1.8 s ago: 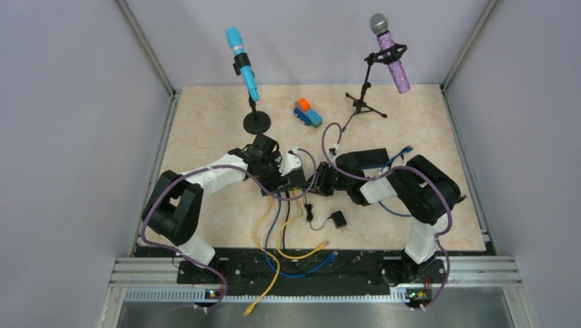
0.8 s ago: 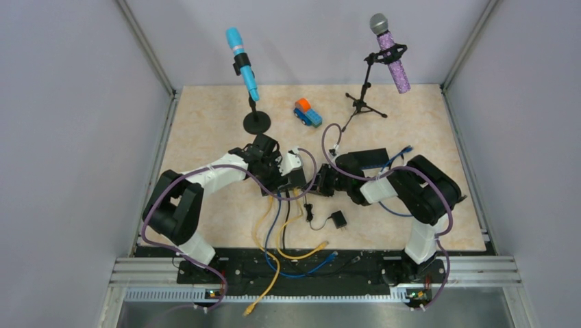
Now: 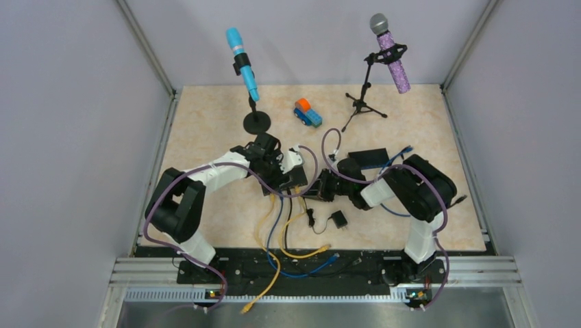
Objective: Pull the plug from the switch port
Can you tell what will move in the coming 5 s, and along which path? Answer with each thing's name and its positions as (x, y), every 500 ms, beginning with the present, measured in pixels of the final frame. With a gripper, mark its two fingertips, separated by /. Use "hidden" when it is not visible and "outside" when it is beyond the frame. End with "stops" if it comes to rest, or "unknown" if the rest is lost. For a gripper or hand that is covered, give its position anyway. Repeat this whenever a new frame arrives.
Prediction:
black power adapter with thin cord: (330, 218) (337, 214) (351, 212) (342, 202) (335, 196) stops
robot's left gripper: (269, 174)/(276, 190) (267, 171)/(277, 192) (262, 156)/(278, 176) (237, 148)/(262, 162) (229, 156)/(256, 162) (239, 155)/(265, 164) (254, 146)/(275, 163) (263, 163)/(275, 183) (266, 167)/(276, 189) stops
robot's right gripper: (303, 194)/(303, 194) (333, 173)/(334, 173) (364, 168)/(365, 168) (320, 159)/(321, 159) (309, 155)/(327, 155) (309, 165)/(330, 169) (309, 167)/(328, 171) (302, 181)/(314, 187) (295, 187)/(306, 195) (296, 185)/(306, 193) (294, 190)/(301, 195)

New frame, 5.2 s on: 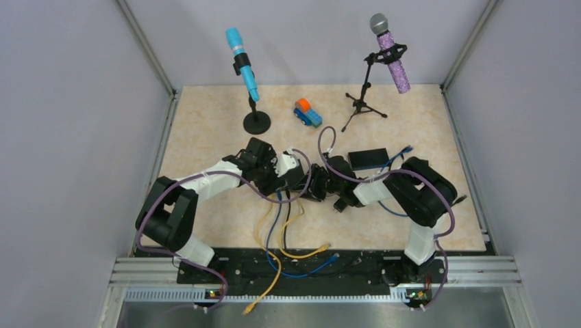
short yellow ethernet cable: (299, 233) (297, 233) (297, 233) (297, 233) (296, 233) (296, 233) (303, 233) (327, 213) (354, 193) (343, 202) (339, 196)
robot's left gripper: (266, 172)/(274, 191) (265, 173)/(273, 191) (265, 173)/(273, 191) (265, 173)/(272, 191) (266, 174)/(272, 191) (265, 174)/(272, 191) (265, 172)/(272, 188) (263, 165)/(275, 186) (253, 140)/(274, 156) (243, 143)/(267, 155) (243, 150)/(266, 164)
robot's right gripper: (292, 190)/(298, 194) (293, 188)/(296, 191) (293, 184)/(296, 187) (291, 185)/(294, 188) (291, 185)/(293, 187) (293, 187)/(293, 187) (299, 195)/(299, 195) (326, 167)/(326, 167) (402, 140)/(402, 140) (341, 155)/(341, 155) (327, 152)/(329, 152)

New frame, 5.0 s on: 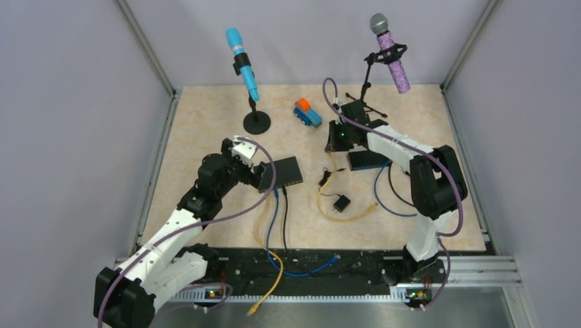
robot's left gripper: (244, 151)/(266, 165) (254, 153)/(271, 173) (257, 160)/(268, 181) (261, 168)/(269, 188) (262, 170)/(270, 189) stops
robot's right gripper: (327, 150)/(329, 150) (321, 146)/(335, 146) (294, 173)/(305, 175) (288, 178)/(297, 183) (286, 184)/(293, 189) (281, 187)/(285, 191) stops

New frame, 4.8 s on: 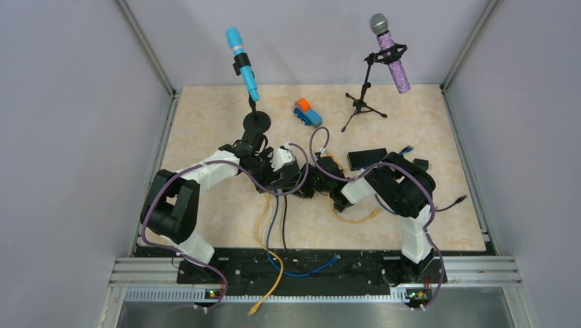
black ethernet cable: (285, 232) (285, 232) (285, 232) (285, 232) (285, 232) (285, 232) (285, 232) (285, 234) (292, 232) (314, 221) (337, 204)
robot's left gripper: (265, 172)/(270, 188) (265, 173)/(270, 188) (265, 172)/(270, 187) (265, 172)/(271, 187) (266, 173)/(271, 187) (266, 173)/(271, 187) (266, 173)/(271, 187) (266, 173)/(271, 187) (263, 169)/(272, 188) (252, 144)/(271, 161) (224, 133)/(249, 138)
robot's right gripper: (283, 186)/(285, 189) (284, 187)/(284, 188) (285, 188)/(285, 189) (285, 188)/(286, 189) (283, 186)/(287, 189) (285, 187)/(286, 188) (286, 188)/(286, 188) (288, 191)/(289, 191) (294, 183)/(295, 183) (331, 160)/(332, 160) (382, 133)/(383, 133)

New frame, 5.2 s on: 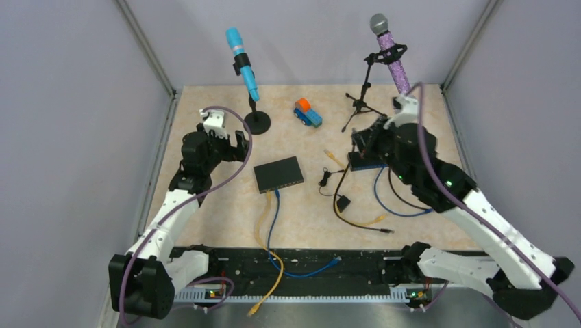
black ethernet cable: (349, 196) (339, 208) (338, 206) stops
robot's left gripper: (225, 136)/(249, 141) (227, 140)/(251, 144) (227, 143)/(251, 147) (233, 150)/(255, 159) (252, 157)/(265, 176) (250, 168)/(260, 189) (253, 173)/(262, 193) (254, 176)/(262, 194) (253, 177)/(262, 194) (256, 168)/(265, 188) (262, 177)/(265, 184)
robot's right gripper: (356, 133)/(357, 133) (338, 128)/(339, 128) (326, 134)/(327, 135) (321, 134)/(333, 138) (300, 172)/(310, 176) (288, 182)/(296, 186) (279, 185)/(287, 191) (276, 190)/(282, 194) stops

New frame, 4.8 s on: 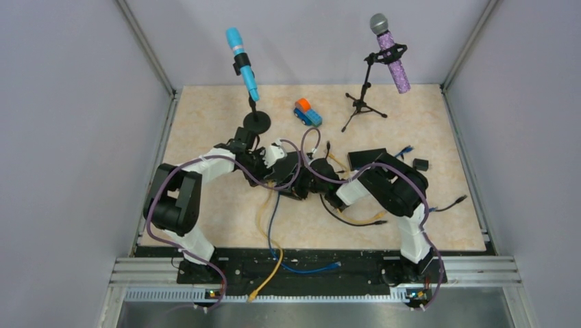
long yellow ethernet cable: (267, 244) (267, 243) (267, 243) (267, 243) (271, 246) (275, 249) (280, 253) stops
robot's left gripper: (259, 173)/(264, 183) (256, 175)/(264, 189) (253, 146)/(272, 161) (250, 153)/(271, 160) (257, 168)/(276, 170) (257, 183)/(276, 184) (250, 147)/(272, 154) (251, 164)/(270, 174) (253, 169)/(269, 179) stops
robot's right gripper: (274, 189)/(279, 192) (281, 188)/(286, 191) (288, 160)/(299, 162) (298, 162)/(310, 163) (290, 165)/(301, 166) (288, 170)/(300, 170) (295, 162)/(307, 164) (281, 192)/(291, 194) (276, 193)/(284, 196) stops

